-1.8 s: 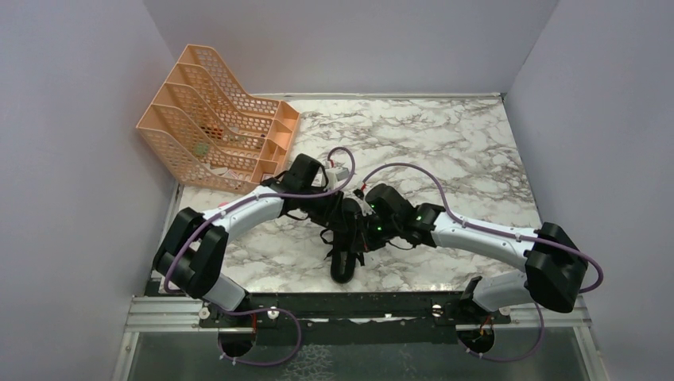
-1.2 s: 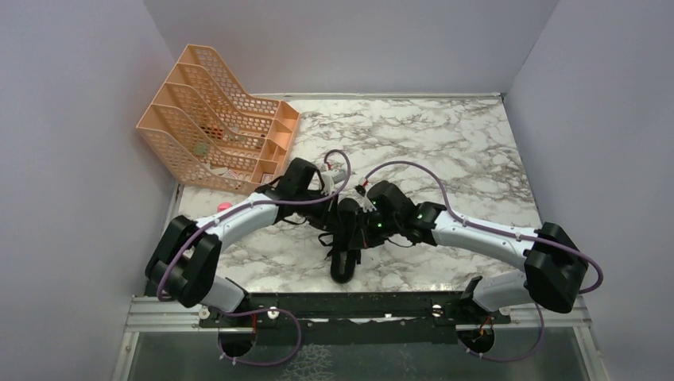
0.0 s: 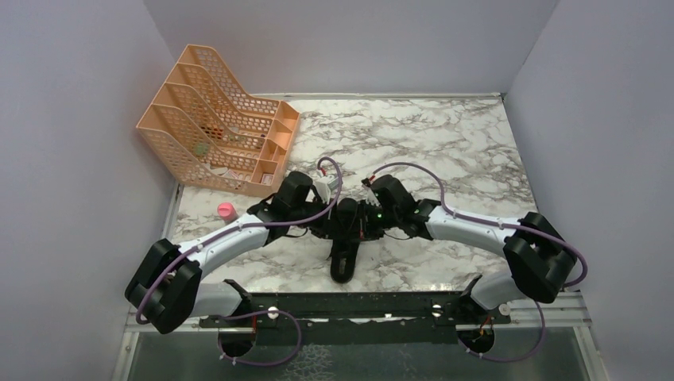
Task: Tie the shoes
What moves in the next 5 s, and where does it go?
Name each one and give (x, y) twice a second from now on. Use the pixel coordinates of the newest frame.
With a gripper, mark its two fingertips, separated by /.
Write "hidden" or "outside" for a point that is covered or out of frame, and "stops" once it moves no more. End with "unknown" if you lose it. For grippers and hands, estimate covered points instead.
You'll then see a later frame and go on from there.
robot's left gripper: (348, 235)/(348, 235) (347, 234)/(347, 234) (344, 237)/(344, 237) (341, 236)/(341, 236) (342, 236)/(342, 236) (343, 235)/(343, 235) (344, 234)/(344, 234) (347, 238)/(347, 238) (337, 233)/(343, 236) (330, 222)/(331, 222) (339, 237)/(339, 237)

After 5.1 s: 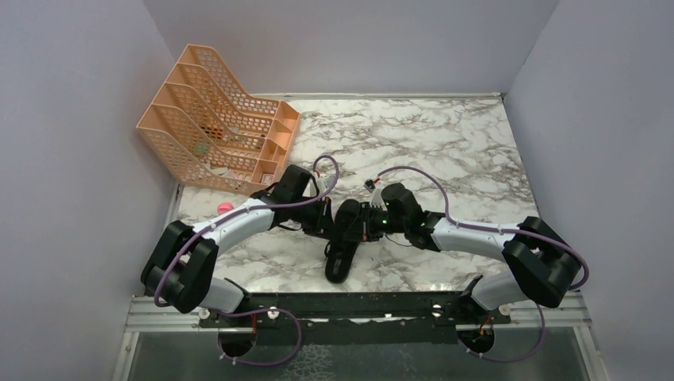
robot's left gripper: (340, 239)/(340, 239) (344, 233)/(344, 233) (343, 234)/(344, 234) (343, 235)/(347, 235) (347, 239)/(347, 239) (344, 238)/(344, 238) (342, 237)/(342, 237) (342, 236)/(342, 236) (342, 235)/(342, 235) (337, 230)/(337, 230) (321, 236)/(321, 236)
robot's right gripper: (343, 237)/(343, 237) (343, 238)/(343, 238) (343, 238)/(343, 238) (343, 239)/(343, 239) (345, 242)/(346, 242) (346, 239)/(352, 238) (353, 244)/(363, 237) (334, 249)/(345, 241) (355, 251)/(355, 251) (357, 257)/(357, 256) (360, 255)/(361, 255)

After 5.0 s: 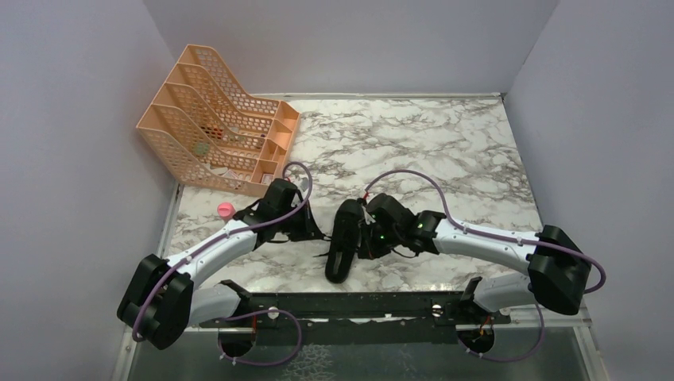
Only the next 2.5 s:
robot's left gripper: (323, 236)/(323, 236) (314, 234)/(314, 234) (309, 233)/(309, 233) (306, 233)/(306, 233) (291, 185)/(317, 183) (270, 96)/(301, 100)
robot's right gripper: (360, 255)/(360, 255) (366, 251)/(366, 251) (368, 244)/(368, 244) (369, 239)/(369, 239) (372, 198)/(404, 192) (427, 127)/(463, 121)

